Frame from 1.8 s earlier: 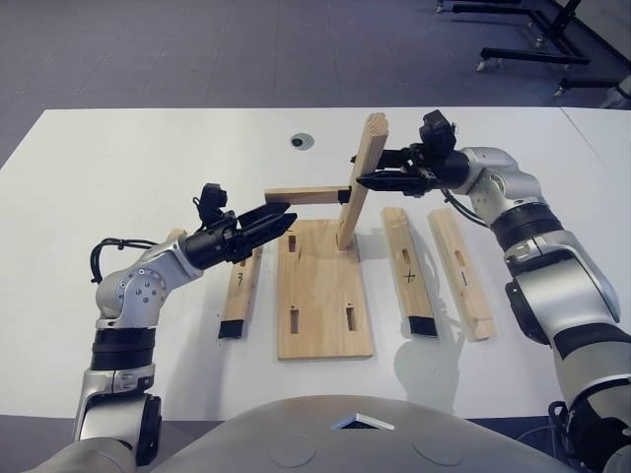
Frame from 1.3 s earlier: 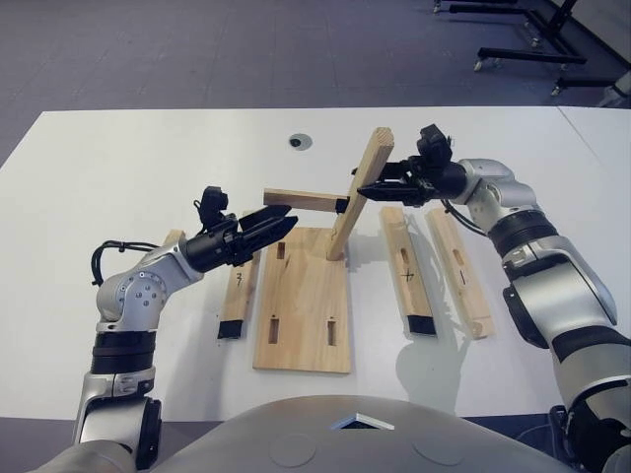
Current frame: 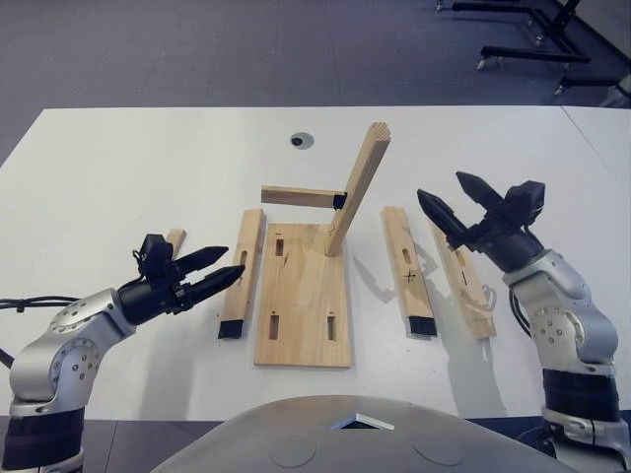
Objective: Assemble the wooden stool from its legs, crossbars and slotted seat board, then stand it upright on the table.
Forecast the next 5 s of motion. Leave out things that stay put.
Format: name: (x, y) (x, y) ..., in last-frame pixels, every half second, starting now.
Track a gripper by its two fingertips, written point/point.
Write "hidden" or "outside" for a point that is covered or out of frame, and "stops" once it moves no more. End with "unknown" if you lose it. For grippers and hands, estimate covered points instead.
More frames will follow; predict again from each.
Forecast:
wooden leg marked 1: (461, 272) (461, 272) (468, 264) (479, 250) (467, 159) (400, 126) (320, 175) (330, 175) (330, 180) (319, 202) (306, 230)
left gripper: (229, 248)/(246, 266) (241, 246)/(263, 262) (250, 240)/(273, 257) (257, 234)/(279, 251) (265, 185)/(269, 205) (280, 159)/(279, 182) (298, 168)/(308, 194) (309, 157)/(313, 181) (311, 168)/(308, 193) (304, 190)/(303, 217) (298, 208)/(308, 232)
right gripper: (456, 172)/(418, 190) (474, 241)/(432, 251) (485, 262)/(448, 267) (493, 251)/(464, 251) (482, 161)/(457, 181) (426, 134)/(409, 173) (351, 195)/(343, 237) (340, 203)/(328, 239) (332, 208)/(322, 242) (326, 220)/(319, 255) (322, 237)/(313, 274)

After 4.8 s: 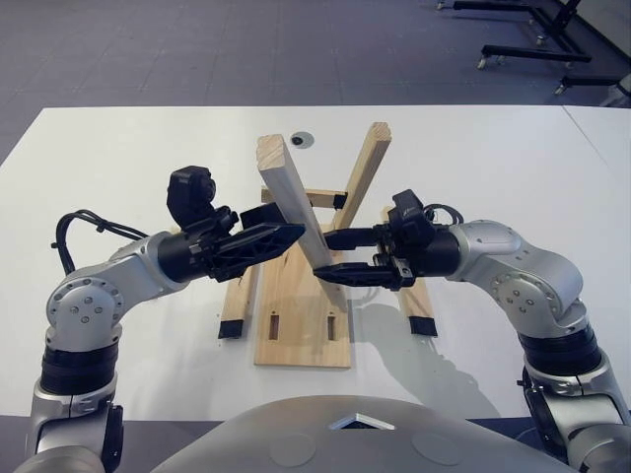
wooden leg marked 1: (307, 229) (306, 234) (303, 240) (297, 248) (297, 247) (296, 243) (288, 244) (256, 228) (236, 196) (216, 164) (216, 152)
left gripper: (297, 204)/(306, 229) (299, 216)/(313, 239) (305, 225)/(319, 248) (318, 226)/(319, 248) (316, 220)/(317, 237) (314, 211)/(314, 229) (306, 212)/(307, 233) (278, 206)/(281, 236) (254, 175)/(259, 202) (231, 145)/(236, 169) (231, 131)/(234, 154)
right gripper: (321, 236)/(313, 272) (323, 241)/(314, 278) (321, 247)/(313, 283) (315, 253)/(306, 287) (314, 251)/(306, 285) (316, 232)/(313, 273) (337, 202)/(336, 258) (361, 189)/(362, 239) (355, 193)/(357, 242) (349, 198)/(352, 245) (348, 204)/(353, 250)

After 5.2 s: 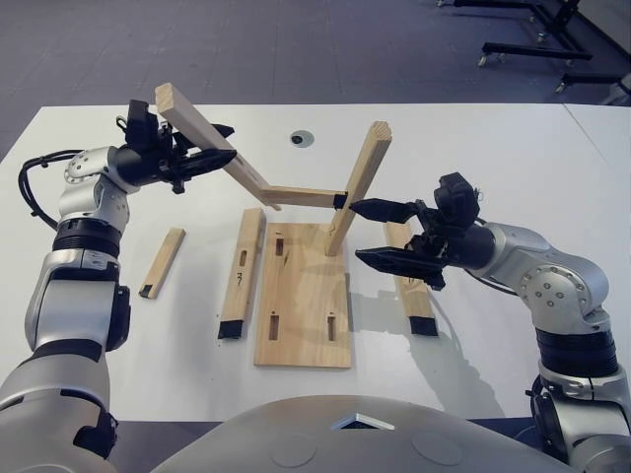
wooden leg marked 1: (219, 151) (227, 161) (235, 171) (239, 173) (241, 176) (241, 180) (241, 187) (244, 193) (246, 195) stops
left gripper: (235, 129)/(237, 153) (243, 141)/(244, 163) (251, 153)/(251, 173) (256, 156)/(255, 176) (258, 159)/(257, 179) (258, 162)/(257, 183) (258, 170)/(256, 191) (263, 178)/(259, 198) (267, 182)/(263, 202) (268, 185)/(263, 206) (269, 189)/(263, 210)
right gripper: (349, 206)/(355, 252) (349, 206)/(355, 252) (349, 206)/(355, 252) (347, 206)/(354, 253) (347, 206)/(355, 254) (349, 204)/(359, 252) (351, 206)/(360, 253) (349, 210)/(359, 257) (358, 168)/(363, 220) (380, 88)/(363, 147) (380, 21)/(318, 90)

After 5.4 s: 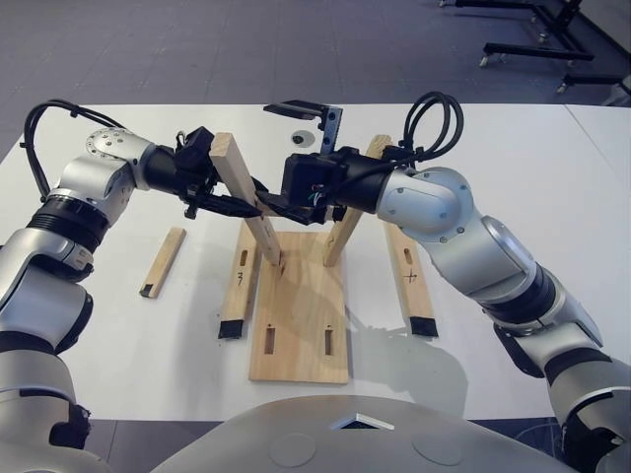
slotted wooden seat board: (301, 305) (294, 309) (292, 311) (293, 313) (293, 314) (292, 315) (292, 315) (295, 314) (299, 312) stops
wooden leg marked 2: (356, 204) (356, 210) (356, 214) (356, 215) (356, 217) (355, 217) (355, 218) (355, 216) (356, 212) (356, 209) (352, 206)
short wooden crossbar with black tape: (301, 209) (299, 215) (298, 218) (297, 220) (297, 222) (296, 223) (295, 224) (295, 223) stops
left gripper: (268, 192)/(262, 213) (268, 196)/(261, 216) (266, 201)/(259, 225) (263, 206)/(256, 236) (262, 210)/(254, 246) (264, 208)/(252, 247) (262, 206)/(251, 244) (260, 205)/(250, 242) (258, 204)/(250, 242) (256, 204)/(249, 242) (208, 163)/(215, 199)
right gripper: (263, 107)/(255, 192) (267, 120)/(265, 201) (269, 129)/(269, 207) (270, 136)/(269, 212) (270, 140)/(269, 214) (267, 138)/(268, 214) (263, 141)/(266, 217) (261, 143)/(265, 218) (262, 143)/(265, 217) (263, 143)/(265, 217) (375, 64)/(331, 115)

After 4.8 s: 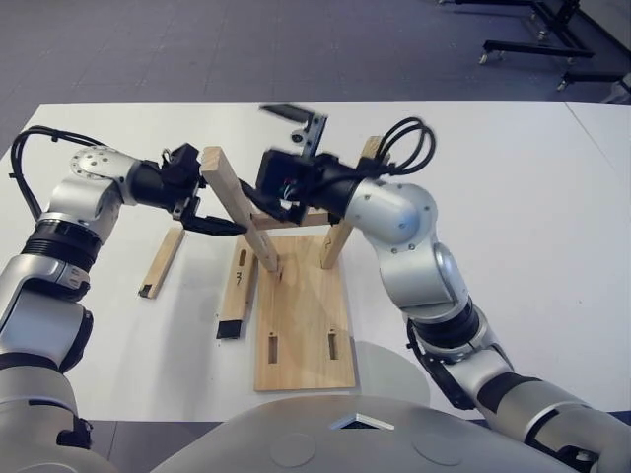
slotted wooden seat board: (303, 309) (301, 308) (301, 308) (301, 308) (302, 305) (304, 301) (307, 296) (309, 293) (309, 294) (305, 292) (297, 287)
wooden leg marked 2: (352, 206) (352, 206) (352, 206) (352, 206) (354, 203) (356, 201) (359, 198) (361, 195) (358, 195) (356, 194) (352, 192)
short wooden crossbar with black tape: (296, 219) (297, 218) (297, 218) (297, 218) (300, 214) (303, 211) (307, 207) (309, 205) (307, 206) (305, 204) (302, 199)
wooden leg marked 1: (242, 212) (242, 211) (242, 211) (242, 211) (247, 207) (252, 202) (258, 198) (260, 197) (256, 198) (256, 195) (255, 187)
left gripper: (252, 194)/(247, 230) (141, 115)/(167, 153) (153, 194)/(192, 192) (161, 187)/(207, 190) (168, 177)/(214, 182) (176, 168)/(220, 175) (189, 158)/(231, 168) (209, 161)/(246, 174) (168, 103)/(218, 110) (137, 27)/(199, 29) (207, 95)/(253, 101)
right gripper: (260, 106)/(240, 180) (547, 0)/(469, 17) (417, 190)/(393, 191) (403, 194)/(396, 195) (409, 183)/(401, 184) (415, 172)/(405, 173) (409, 168)/(398, 168) (379, 177)/(369, 180) (402, 102)/(391, 105) (410, 18)/(398, 19) (351, 65)/(337, 66)

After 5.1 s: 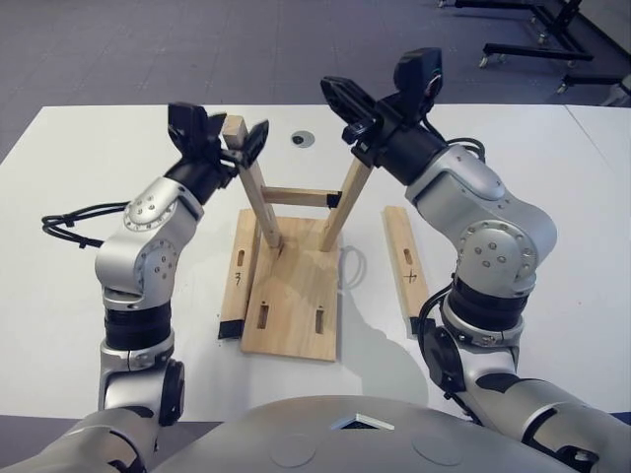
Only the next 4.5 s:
slotted wooden seat board: (295, 286) (295, 286) (295, 286) (295, 286) (299, 279) (305, 266) (302, 261) stops
wooden leg marked 2: (351, 191) (351, 191) (351, 191) (351, 191) (351, 185) (352, 173) stops
short wooden crossbar with black tape: (301, 198) (301, 198) (301, 198) (301, 198) (302, 192) (305, 181) (306, 176) stops
wooden leg marked 1: (254, 185) (254, 185) (254, 185) (254, 185) (256, 181) (260, 173) (261, 167) stops
left gripper: (226, 113)/(267, 120) (208, 158)/(240, 177) (224, 229)/(249, 266) (258, 287)/(277, 343) (270, 286)/(281, 347) (276, 258)/(286, 321) (232, 214)/(263, 272) (108, 247)/(186, 251) (115, 270)/(187, 273) (137, 272)/(178, 274)
right gripper: (335, 77)/(321, 79) (404, 128)/(391, 128) (399, 218)/(390, 229) (347, 288)/(343, 313) (343, 279)/(339, 304) (348, 263)/(342, 286) (359, 251)/(350, 273) (365, 262)/(354, 280) (352, 272)/(341, 289) (353, 267)/(341, 284)

